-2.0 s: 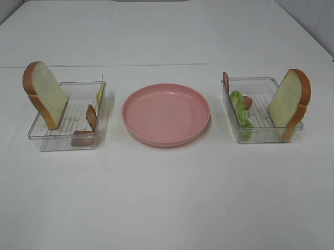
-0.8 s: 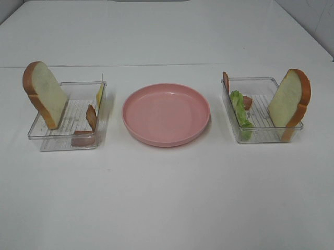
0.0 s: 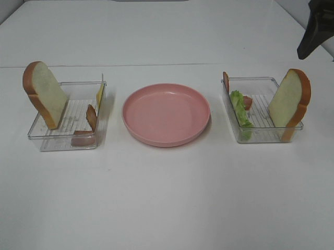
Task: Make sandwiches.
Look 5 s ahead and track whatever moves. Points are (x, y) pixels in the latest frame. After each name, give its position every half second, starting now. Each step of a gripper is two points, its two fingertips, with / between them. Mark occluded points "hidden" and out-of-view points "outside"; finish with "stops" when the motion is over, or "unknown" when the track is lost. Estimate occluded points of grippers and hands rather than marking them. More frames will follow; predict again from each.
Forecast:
slice of white bread: (290, 104) (290, 104) (290, 105) (290, 105) (291, 106) (289, 102) (270, 77) (240, 38) (177, 72) (160, 94) (160, 104)
right gripper: (300, 58)/(333, 63) (301, 51)/(333, 56) (298, 61)/(327, 64) (295, 76)/(319, 75) (292, 91)/(311, 86) (290, 90)/(307, 85) (274, 63)/(289, 60) (248, 21)/(261, 22) (183, 61)/(196, 63) (165, 85)/(177, 86) (163, 91)/(179, 93)

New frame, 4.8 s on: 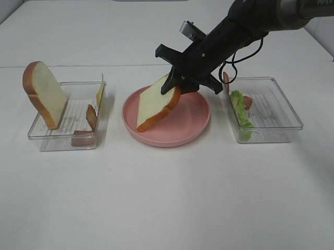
slice of white bread: (159, 102) (163, 106) (167, 110) (170, 113) stops
right gripper: (163, 94)/(175, 94) (164, 86)/(184, 90) (166, 78)/(194, 85) (181, 73)/(218, 80) (218, 73)/(264, 72) (219, 83)/(264, 83) (221, 92)/(263, 95) (220, 100)/(259, 102) (219, 104)/(253, 107) (224, 109)/(247, 110) (237, 109)/(241, 108)

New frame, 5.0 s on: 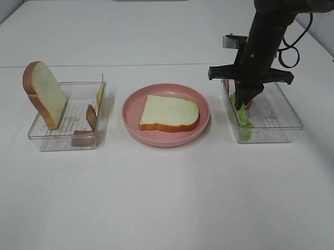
green lettuce leaf: (242, 115) (247, 93) (209, 93) (171, 94) (147, 95) (151, 99) (160, 106) (164, 109) (166, 110) stops
right gripper: (237, 109)/(241, 108) (243, 84)/(247, 83) (206, 83)/(210, 83) (169, 83)/(173, 83) (145, 83)/(149, 84) (153, 91)/(157, 91) (171, 101)/(175, 100) (172, 100)/(188, 100) (171, 84)/(199, 87) (186, 69)/(224, 72) (215, 67)/(253, 70)

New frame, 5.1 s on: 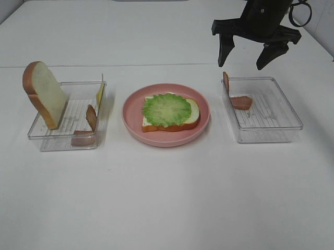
bacon strip: (235, 95) (235, 95) (235, 95) (235, 95) (235, 95) (235, 95) (236, 96) (236, 77) (205, 59) (145, 83) (133, 97)
right gripper: (220, 67)/(259, 70) (212, 67)/(247, 71) (208, 76)/(242, 78) (208, 80)/(239, 82) (211, 81)/(235, 83) (218, 82)/(232, 83) (228, 83)/(231, 82) (235, 60)/(238, 59) (202, 39)/(206, 38) (145, 62)/(148, 62) (139, 78)/(142, 77)

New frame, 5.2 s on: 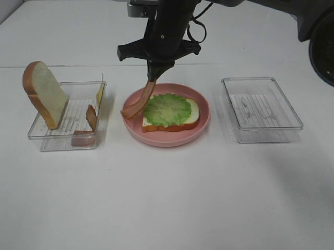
bacon strip: (141, 101) (154, 102) (163, 104) (168, 108) stops
right gripper: (150, 81)/(153, 81) (162, 82)/(166, 82) (169, 84)/(175, 82) (164, 90)/(195, 81) (201, 63)/(240, 58) (255, 43)/(291, 44) (320, 76)/(333, 77) outside outside outside outside

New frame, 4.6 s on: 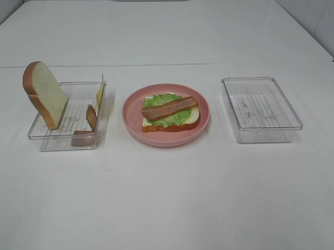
bacon strip: (88, 129) (88, 129) (88, 129) (88, 129) (88, 129) (88, 129) (88, 129) (88, 129) (88, 129) (90, 122) (105, 85)
left gripper: outside outside outside (11, 86)/(70, 94) (41, 108)/(95, 113) (58, 120)/(109, 123) (72, 122)/(110, 124) (84, 123)/(107, 123) (89, 122)/(104, 123) (95, 113)/(98, 115) (102, 73)/(106, 74)

